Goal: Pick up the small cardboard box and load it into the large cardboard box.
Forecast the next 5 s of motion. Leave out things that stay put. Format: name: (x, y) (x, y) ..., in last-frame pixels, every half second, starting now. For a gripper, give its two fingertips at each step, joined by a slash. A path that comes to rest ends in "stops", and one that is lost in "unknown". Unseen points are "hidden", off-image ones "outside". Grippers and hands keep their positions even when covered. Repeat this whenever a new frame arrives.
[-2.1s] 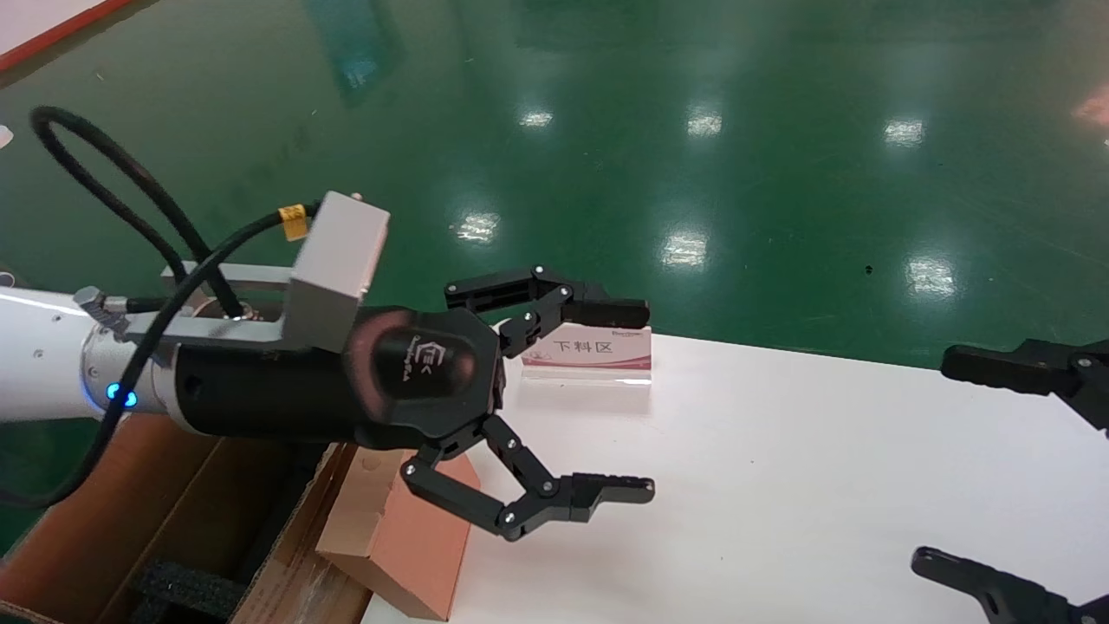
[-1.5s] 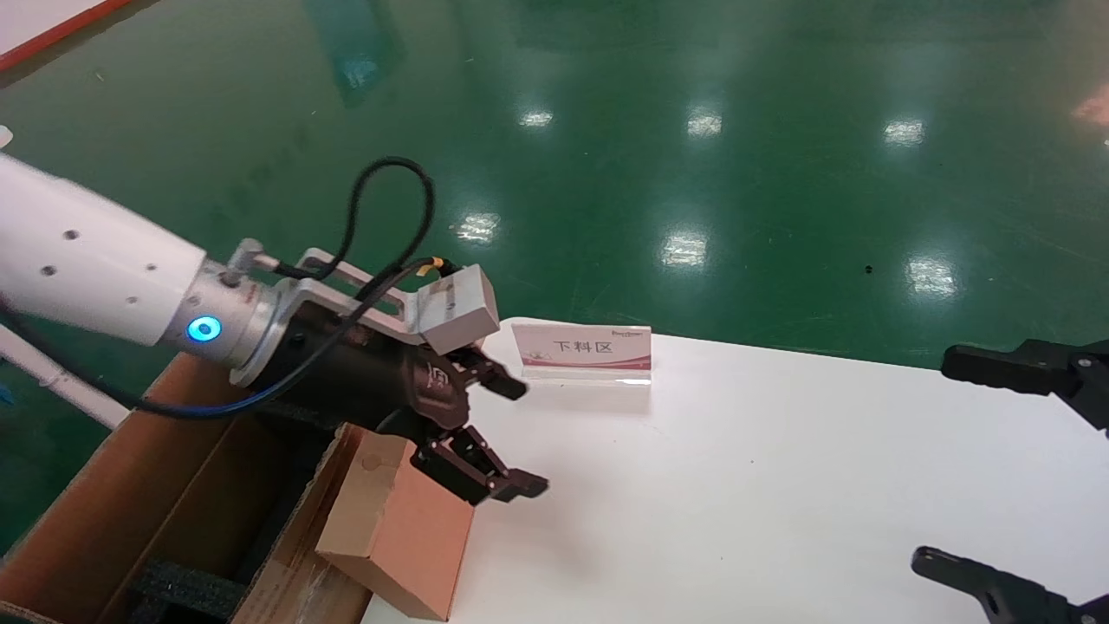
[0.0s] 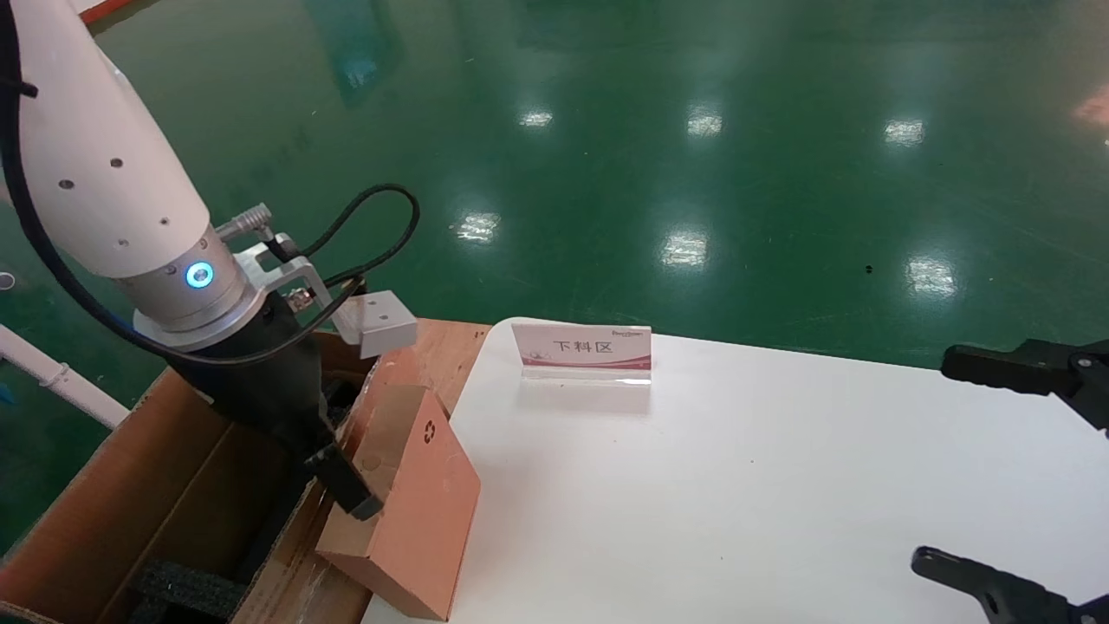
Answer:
small cardboard box: (402, 503) (402, 503) (402, 503) (402, 503) (397, 503) (394, 503) (393, 504) (386, 506) (387, 437) (286, 232) (149, 332)
robot's left gripper: (404, 502)/(374, 433) (413, 515)/(379, 449) (406, 535)/(372, 468) (405, 532)/(371, 467) (413, 517)/(379, 457) (411, 515)/(379, 456) (411, 515)/(381, 460) (410, 509)/(389, 471) (400, 395)/(388, 377) (290, 230)/(276, 213) (145, 323)/(132, 307)
robot's right gripper: outside outside outside outside outside outside outside outside (1081, 606)/(1091, 519) (1077, 569)/(1079, 548) (1077, 564)/(1078, 552)

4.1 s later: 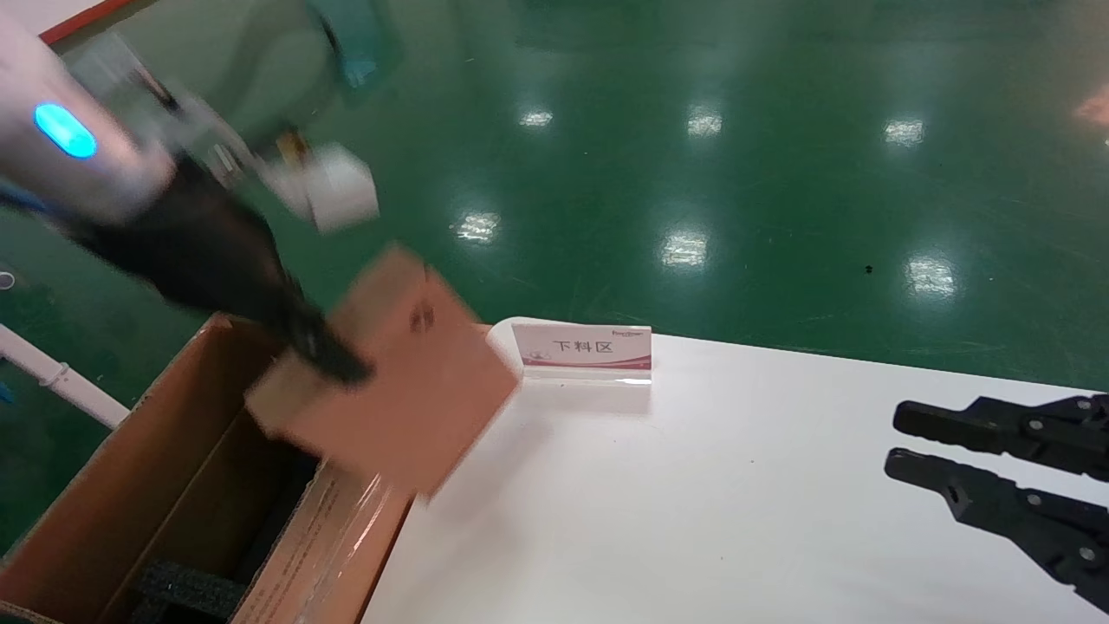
small cardboard box: (385, 374) (262, 196) (121, 366) (129, 404) (137, 442) (144, 461) (149, 452) (154, 444) (156, 445) (160, 462) (158, 466)
robot's left gripper: (389, 351)/(378, 335) (256, 231)/(242, 214) (130, 349)/(117, 334) (141, 418)/(127, 407) (162, 445)/(148, 436) (153, 441)/(141, 433) (145, 432)/(135, 426) (161, 416)/(151, 410) (164, 415)/(154, 410) (167, 435)/(157, 429) (169, 438)/(154, 429)
robot's right gripper: (1079, 596)/(1087, 526) (1077, 566)/(1079, 550) (1077, 564)/(1078, 552) (1077, 582)/(1083, 537) outside/(1105, 501) outside outside stops

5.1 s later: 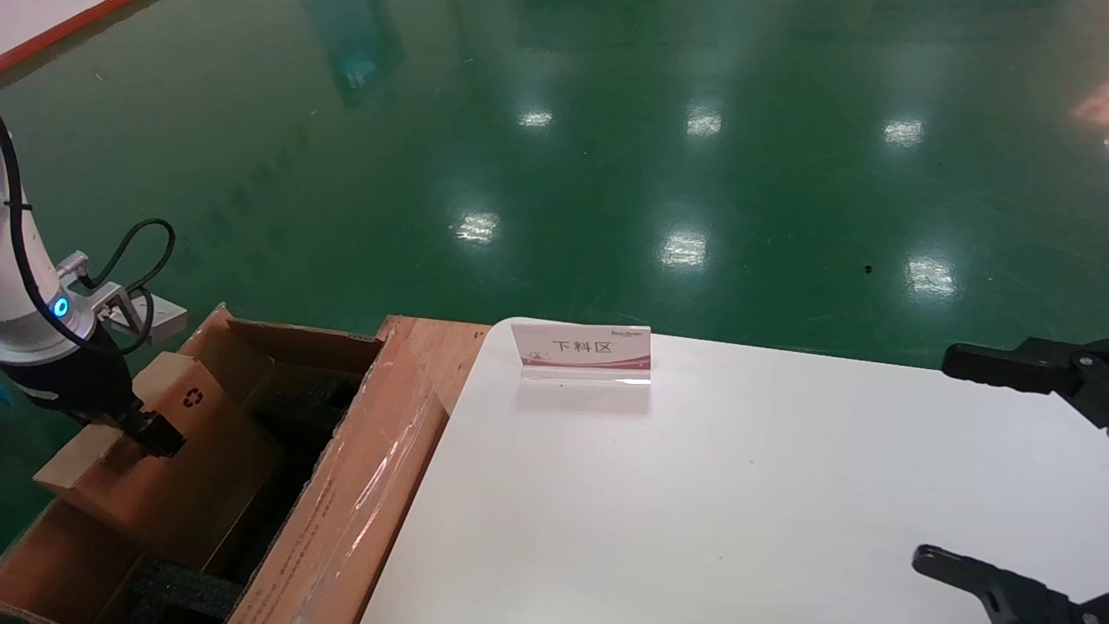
small cardboard box: (158, 466) (194, 490) (230, 514) (255, 527) stops
robot's left gripper: (170, 438)/(152, 428) (191, 428)/(154, 405) (314, 333)/(273, 293) (435, 326)/(401, 274) (575, 409)/(552, 340) (676, 478)/(662, 380) (701, 506)/(696, 369) (647, 505)/(649, 337) stops

